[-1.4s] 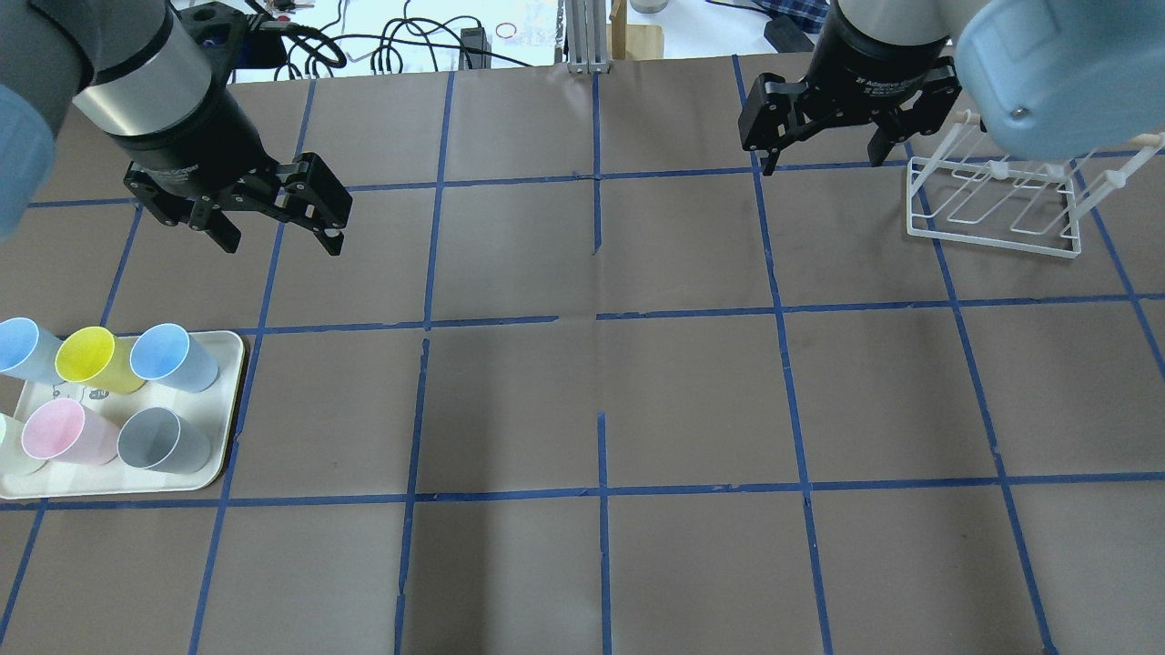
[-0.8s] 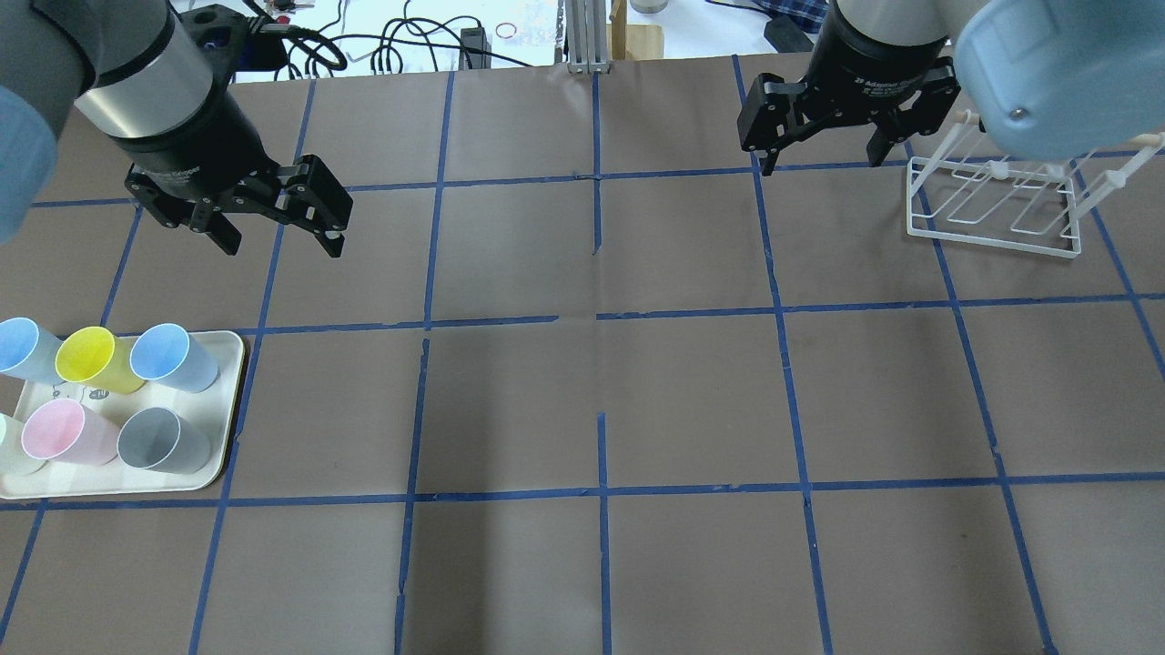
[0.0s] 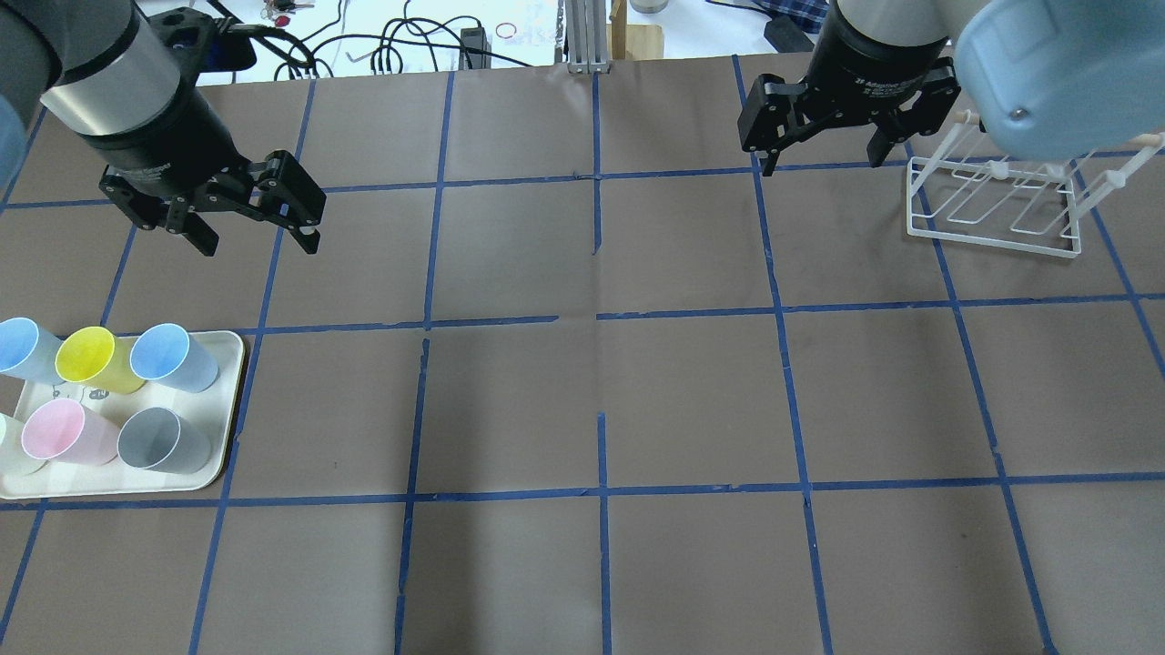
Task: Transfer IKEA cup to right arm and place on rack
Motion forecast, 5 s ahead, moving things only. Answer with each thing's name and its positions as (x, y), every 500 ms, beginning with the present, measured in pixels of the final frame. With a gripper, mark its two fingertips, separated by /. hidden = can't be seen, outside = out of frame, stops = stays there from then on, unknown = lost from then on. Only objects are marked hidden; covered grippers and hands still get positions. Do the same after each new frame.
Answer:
robot's left gripper: (219, 248)/(312, 246) (151, 244)/(239, 244) (68, 251)/(140, 267) (54, 275)/(114, 301) (85, 287)/(131, 314) (106, 296)/(145, 323) (115, 317)/(148, 340) (124, 323)/(156, 344) (135, 327)/(163, 347) (144, 334)/(164, 348) (157, 326)/(158, 327)
robot's right gripper: (768, 168)/(867, 161) (768, 168)/(867, 161) (768, 168)/(867, 160) (769, 169)/(868, 161) (769, 169)/(868, 162) (768, 168)/(867, 161) (769, 170)/(868, 164) (769, 171)/(868, 164) (781, 167)/(880, 161) (872, 146)/(970, 134) (985, 146)/(1081, 129)

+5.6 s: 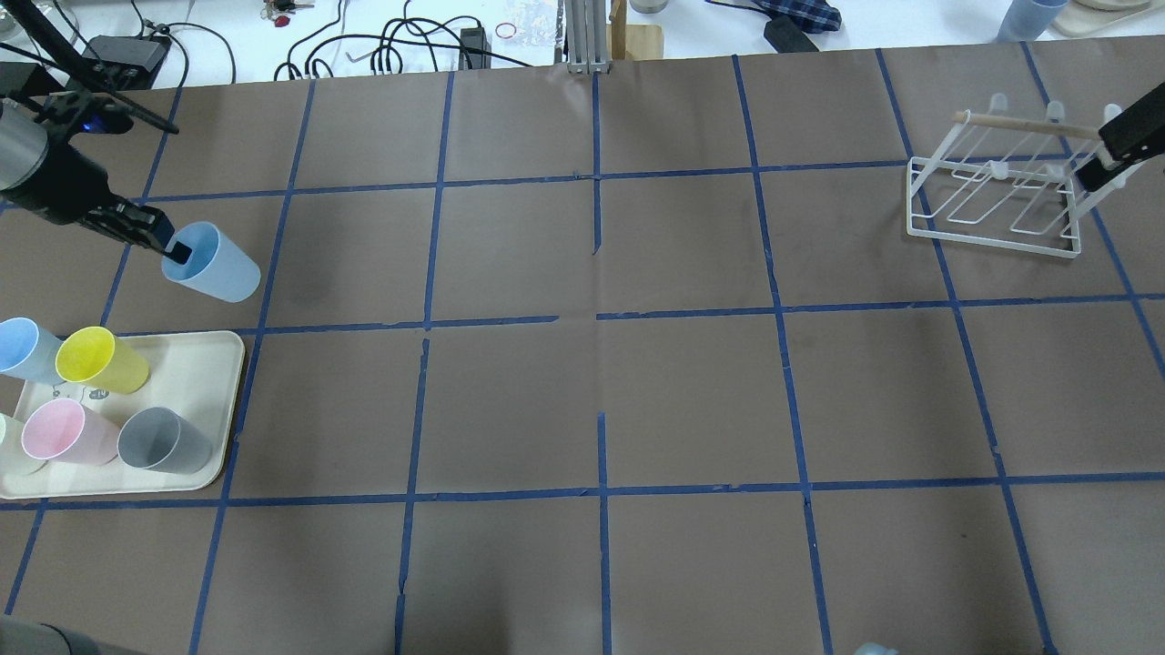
light blue plastic cup: (211, 262) (333, 198) (474, 165) (580, 139) (637, 143) (674, 164) (711, 185) (719, 192) (725, 188) stops
robot's left gripper: (186, 255)/(187, 256) (299, 202)/(300, 201) (453, 192)/(453, 190) (564, 179)/(564, 176) (638, 174)/(638, 172) (680, 195)/(680, 192) (689, 227)/(689, 224) (693, 233)/(694, 231) (701, 229)/(701, 226) stops
robot's right gripper: (1083, 183)/(1160, 183) (1071, 199)/(1113, 238) (1035, 165)/(1037, 252) (1030, 97)/(1004, 223) (1038, 16)/(996, 160) (969, 40)/(939, 177) (870, 81)/(860, 202) (833, 100)/(830, 213) (800, 126)/(801, 235) (775, 119)/(775, 229) (765, 121)/(767, 229)

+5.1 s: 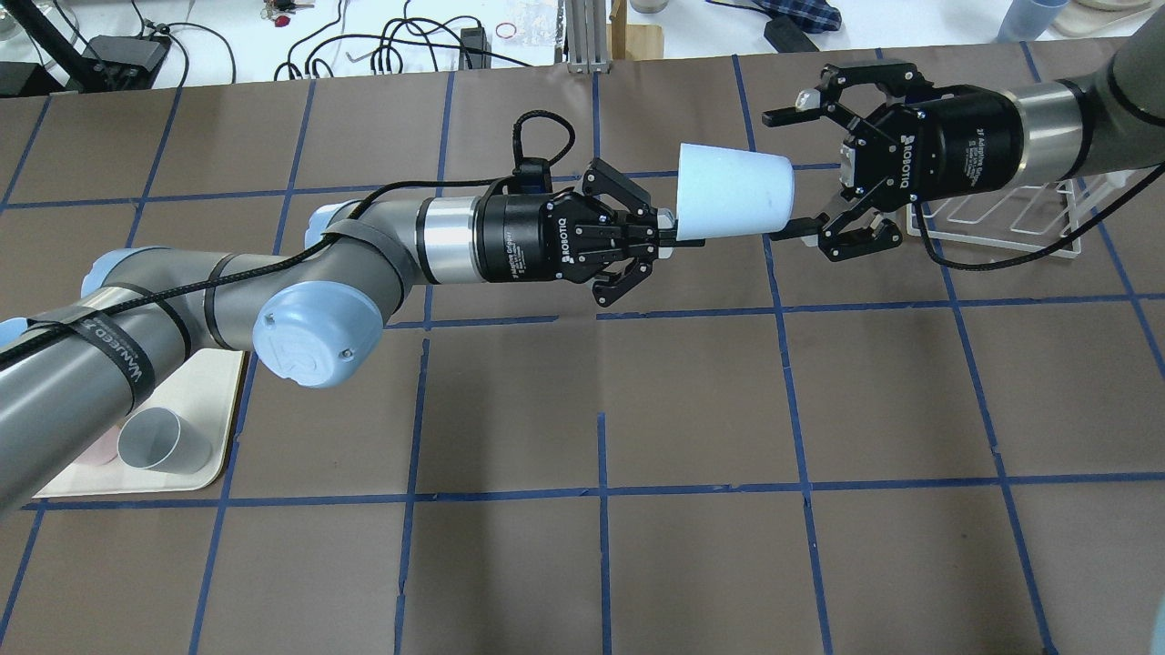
light blue plastic cup: (734, 191) (732, 190) (731, 190) (729, 189) (727, 188) (726, 187) (761, 207) (810, 237) (858, 268) (949, 224) (996, 176)
robot's left gripper: (708, 233)/(708, 231) (708, 233)/(708, 230) (708, 232)/(708, 229) (708, 232)/(708, 229) (708, 232)/(708, 229) (702, 255)/(704, 199) (642, 264)/(648, 172) (557, 232)/(575, 151) (488, 189)/(522, 124) (381, 199)/(445, 165) (298, 214)/(379, 200)
robot's right gripper: (765, 121)/(766, 229) (763, 124)/(765, 230) (761, 127)/(763, 228) (754, 137)/(756, 217) (753, 138)/(755, 212) (753, 138)/(755, 210) (773, 124)/(773, 196) (804, 157)/(813, 218) (862, 225)/(893, 259) (940, 194)/(986, 205) (986, 142)/(1038, 140)

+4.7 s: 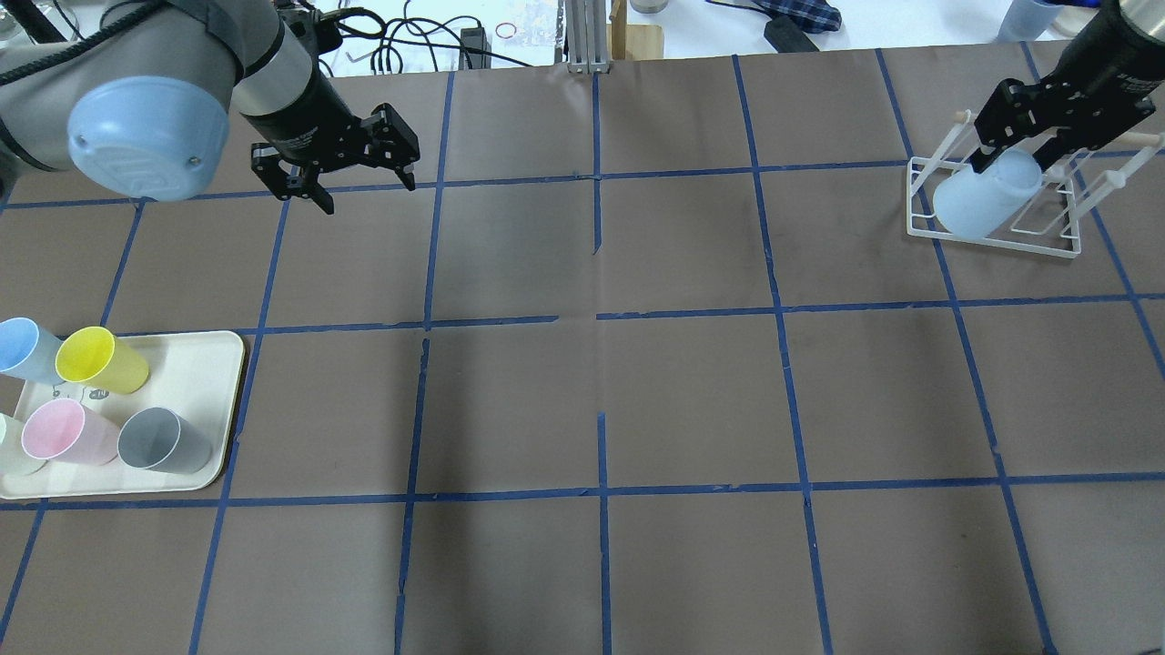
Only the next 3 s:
light blue plastic cup: (987, 195) (1003, 160) (999, 161) (993, 167) (988, 172) (983, 177) (979, 182)
robot's left gripper: (334, 207)/(408, 185) (273, 221)/(360, 211) (296, 229)/(387, 225) (287, 227)/(382, 226) (282, 229)/(378, 228) (275, 235)/(371, 233) (263, 227)/(361, 225)
robot's right gripper: (972, 169)/(1022, 172) (988, 137)/(1039, 132) (982, 146)/(1031, 140) (972, 151)/(1021, 146) (964, 147)/(1036, 139) (952, 133)/(1028, 125) (854, 143)/(947, 138)

